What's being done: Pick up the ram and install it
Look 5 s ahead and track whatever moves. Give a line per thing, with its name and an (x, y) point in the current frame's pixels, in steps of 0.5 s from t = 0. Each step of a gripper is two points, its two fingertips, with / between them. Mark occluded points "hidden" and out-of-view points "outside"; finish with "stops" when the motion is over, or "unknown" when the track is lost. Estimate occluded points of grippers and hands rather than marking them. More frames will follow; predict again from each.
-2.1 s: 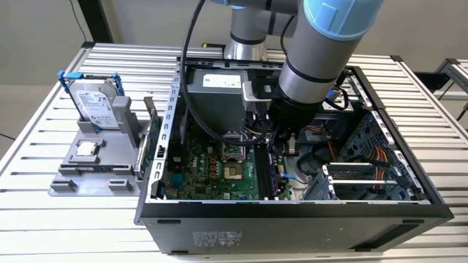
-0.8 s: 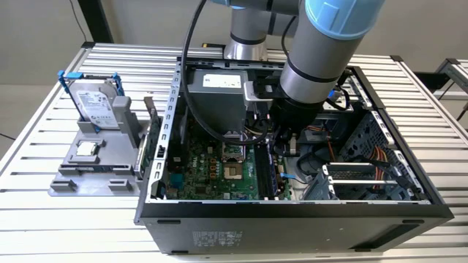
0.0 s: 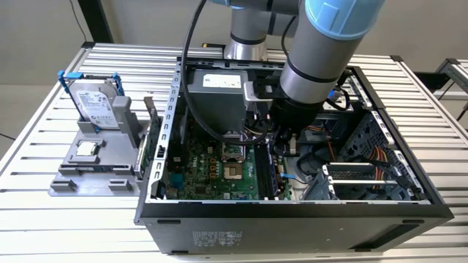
gripper: (274, 152)/(274, 152) (274, 153)/(274, 153) (274, 154)/(274, 154) (274, 156)/(274, 156) (274, 158)/(274, 158) (274, 160)/(274, 160) stops

